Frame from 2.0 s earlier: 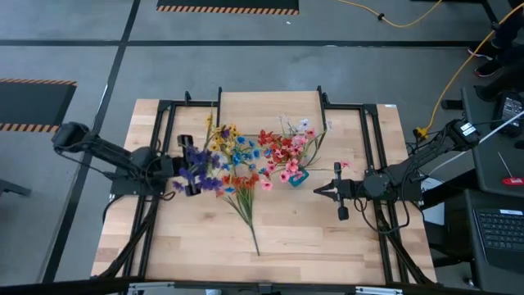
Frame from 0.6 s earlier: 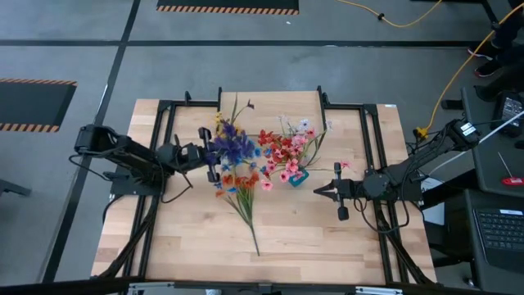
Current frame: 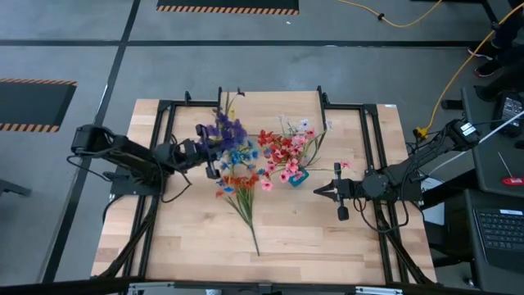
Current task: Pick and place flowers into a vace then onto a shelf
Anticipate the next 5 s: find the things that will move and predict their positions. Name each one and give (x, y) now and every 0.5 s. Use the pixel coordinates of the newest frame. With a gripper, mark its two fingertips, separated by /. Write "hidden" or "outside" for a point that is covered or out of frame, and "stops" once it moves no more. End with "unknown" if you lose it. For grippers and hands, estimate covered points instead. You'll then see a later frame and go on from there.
purple flower bunch: (227, 134) (226, 126) (233, 127) (235, 132) (233, 135) (232, 136) (231, 137) (226, 139) (218, 141) (218, 144) (213, 142)
blue flower bunch: (240, 159) (237, 157) (233, 157) (227, 157) (222, 157) (224, 158) (226, 158) (226, 158) (224, 157) stops

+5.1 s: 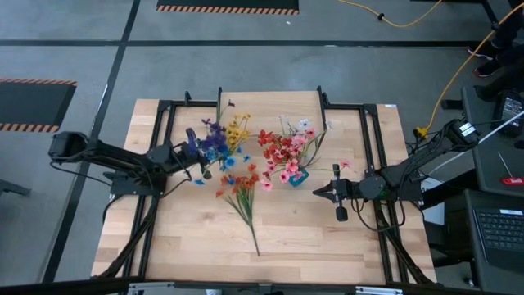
robot's left gripper: (222, 142)/(224, 146) (219, 144)/(222, 151) (212, 145)/(215, 152) (201, 141)/(204, 147) (197, 151)/(197, 152) (198, 173)/(198, 173) (205, 212)/(205, 212) (221, 217)/(221, 217) (241, 214)/(240, 219) (243, 211)/(241, 220) (247, 206)/(244, 214)

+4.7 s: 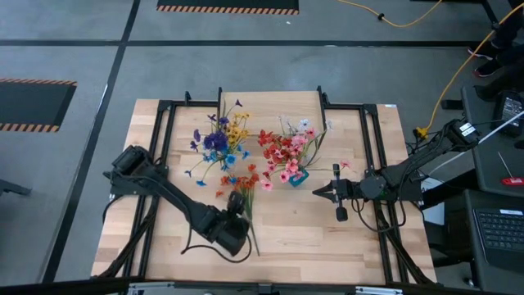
orange flower bunch: (243, 200) (243, 200) (244, 199) (243, 198) (248, 201) (257, 206) (260, 203) (263, 199) (265, 194) stops
robot's left gripper: (245, 210)/(241, 218) (247, 206)/(243, 213) (248, 205)/(244, 211) (250, 205)/(247, 208) (251, 208)/(251, 208) (261, 215)/(261, 216) (264, 210)/(263, 210) (267, 210)/(267, 210) (269, 203)/(269, 203) stops
robot's right gripper: (313, 194)/(313, 193) (313, 194)/(313, 193) (313, 194)/(313, 193) (313, 194)/(313, 193) (313, 194)/(313, 193) (313, 195)/(313, 194) (301, 213)/(301, 212) (290, 224)/(289, 218) (277, 221)/(277, 210) (270, 216)/(272, 205) (270, 213)/(272, 202)

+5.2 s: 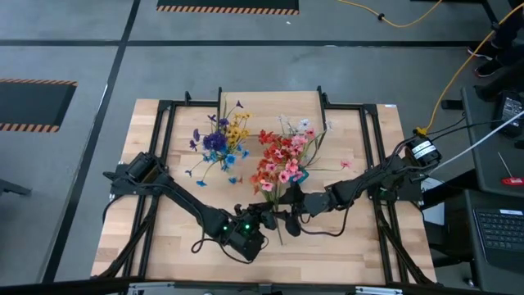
orange flower bunch: (268, 191) (265, 190) (263, 191) (262, 193) (269, 215) (272, 230) (299, 243) (317, 212) (318, 183) (314, 174) (309, 168)
robot's left gripper: (273, 204)/(273, 204) (273, 204)/(272, 204) (270, 218)/(267, 218) (260, 230)/(259, 231) (242, 228)/(242, 228) (241, 241)/(241, 241) (251, 250)/(251, 250) (250, 248)/(250, 248) (250, 242)/(250, 242) stops
robot's right gripper: (270, 213)/(272, 202) (270, 208)/(271, 205) (271, 205)/(271, 205) (273, 209)/(273, 209) (282, 221)/(282, 221) (285, 233)/(285, 233) (297, 239)/(297, 239) (305, 216)/(305, 215) (307, 182)/(307, 181) (302, 170)/(302, 170) (298, 169)/(299, 168)

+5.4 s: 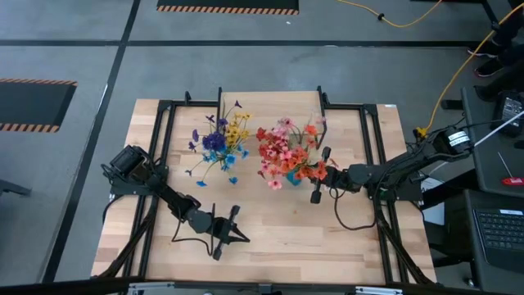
orange flower bunch: (305, 164) (315, 160) (316, 161) (314, 161) stops
pink flower bunch: (285, 154) (298, 154) (299, 154) (299, 155) stops
red flower bunch: (273, 147) (280, 153) stops
robot's left gripper: (250, 241)/(250, 241) (251, 238)/(251, 238) (251, 238)/(251, 238) (251, 238)/(251, 238) (251, 238)/(251, 238) (251, 238)/(251, 238) (251, 236)/(250, 236) (244, 232)/(244, 232) (244, 231)/(244, 231) (239, 224)/(239, 224) (237, 222)/(237, 222)
robot's right gripper: (295, 168)/(295, 167) (305, 166)/(306, 166) (303, 166)/(303, 166) (302, 171)/(304, 163) (305, 175)/(308, 164) (307, 176)/(310, 166) (309, 177)/(312, 166) (314, 191)/(315, 180) (314, 190)/(315, 179) (314, 189)/(315, 178) (311, 183)/(313, 173)

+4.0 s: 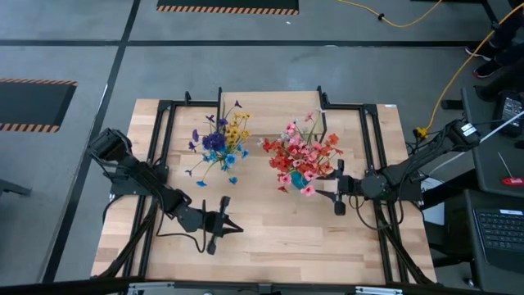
orange flower bunch: (312, 159) (312, 159) (312, 159) (312, 159) (312, 159) (312, 159) (312, 159) (312, 159) (314, 158) (315, 149) (311, 133)
teal vase: (300, 177) (300, 177) (300, 177) (300, 177) (300, 177) (300, 177) (300, 177) (300, 177) (300, 176) (300, 169) (297, 153)
pink flower bunch: (300, 158) (300, 158) (300, 158) (300, 158) (300, 158) (300, 158) (300, 158) (301, 158) (304, 157) (307, 147) (301, 129)
red flower bunch: (282, 155) (282, 155) (282, 155) (282, 155) (282, 155) (282, 155) (282, 155) (282, 155) (284, 153) (284, 144) (278, 127)
robot's left gripper: (244, 231)/(244, 231) (239, 224)/(239, 224) (237, 222)/(237, 222) (237, 222)/(237, 222) (238, 220)/(238, 220) (239, 217)/(239, 217) stops
robot's right gripper: (314, 190)/(315, 179) (314, 189)/(315, 178) (311, 183)/(313, 173) (311, 181)/(312, 176) (310, 186)/(313, 171) (307, 185)/(311, 169) (301, 182)/(306, 166) (295, 180)/(299, 164) (295, 178)/(298, 166) (295, 174)/(298, 164) (294, 172)/(297, 161)

